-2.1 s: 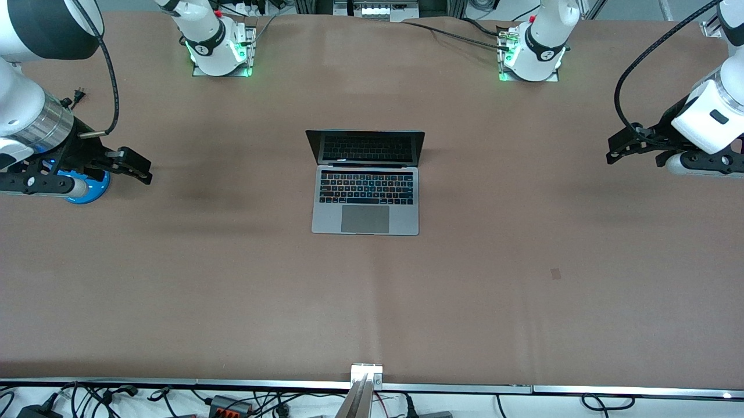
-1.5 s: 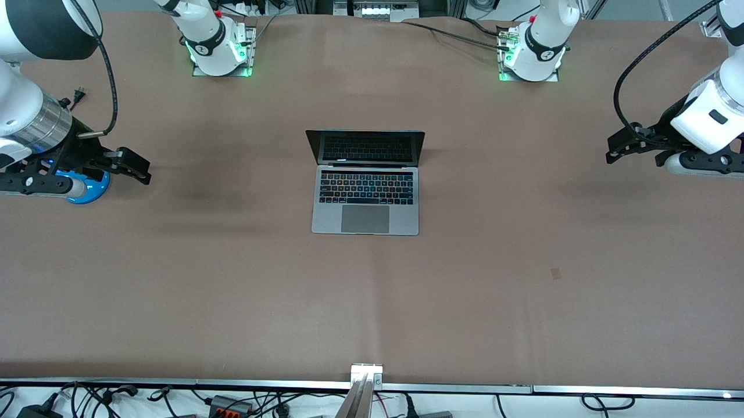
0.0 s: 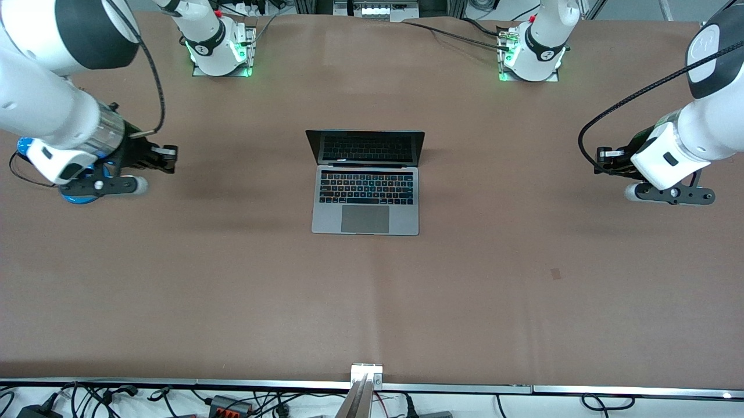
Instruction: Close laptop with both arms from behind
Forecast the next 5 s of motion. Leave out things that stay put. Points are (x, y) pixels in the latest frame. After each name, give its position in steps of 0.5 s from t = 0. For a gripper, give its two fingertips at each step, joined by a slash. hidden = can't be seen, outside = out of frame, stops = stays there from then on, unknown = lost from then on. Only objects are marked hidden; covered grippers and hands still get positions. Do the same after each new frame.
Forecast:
silver laptop: (366, 182) (366, 182) (366, 182) (366, 182) (366, 182) (366, 182) (366, 187) (366, 193) (366, 196) stops
robot's left gripper: (594, 169)/(610, 171) (563, 158)/(564, 158) (518, 138)/(518, 138) (460, 117)/(460, 117) (434, 115)/(434, 115) (413, 120)/(413, 120) (412, 145)/(413, 145) (406, 166)/(406, 166) (405, 189)/(406, 189) (406, 202)/(406, 202) (405, 212)/(405, 212)
robot's right gripper: (171, 170)/(171, 170) (212, 156)/(212, 156) (245, 125)/(246, 125) (290, 107)/(291, 107) (312, 113)/(312, 113) (318, 122)/(318, 122) (325, 134)/(325, 134) (330, 156)/(331, 156) (326, 167)/(326, 167) (328, 181)/(328, 181) (328, 193)/(328, 193)

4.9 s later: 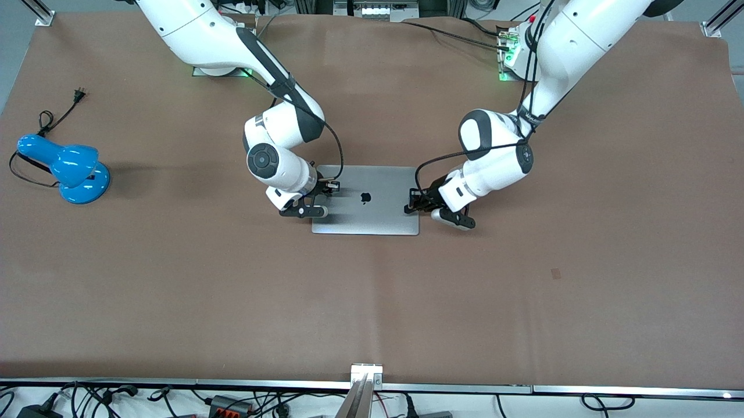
robot's left gripper: (405, 211)/(405, 211) (407, 213)/(407, 213) (405, 215)/(405, 215) (411, 224)/(411, 224) (424, 213)/(425, 213) (466, 207)/(466, 207) (515, 188)/(523, 193) (565, 164)/(604, 181) (609, 149)/(657, 162) (630, 162)/(679, 166) (624, 148)/(672, 151)
robot's right gripper: (328, 192)/(328, 192) (328, 193)/(329, 193) (329, 193)/(329, 193) (328, 200)/(328, 200) (288, 203)/(288, 203) (202, 163)/(203, 163) (142, 149)/(142, 149) (141, 155)/(144, 154) (93, 169)/(127, 166) (64, 182)/(110, 179) (56, 173)/(100, 171)

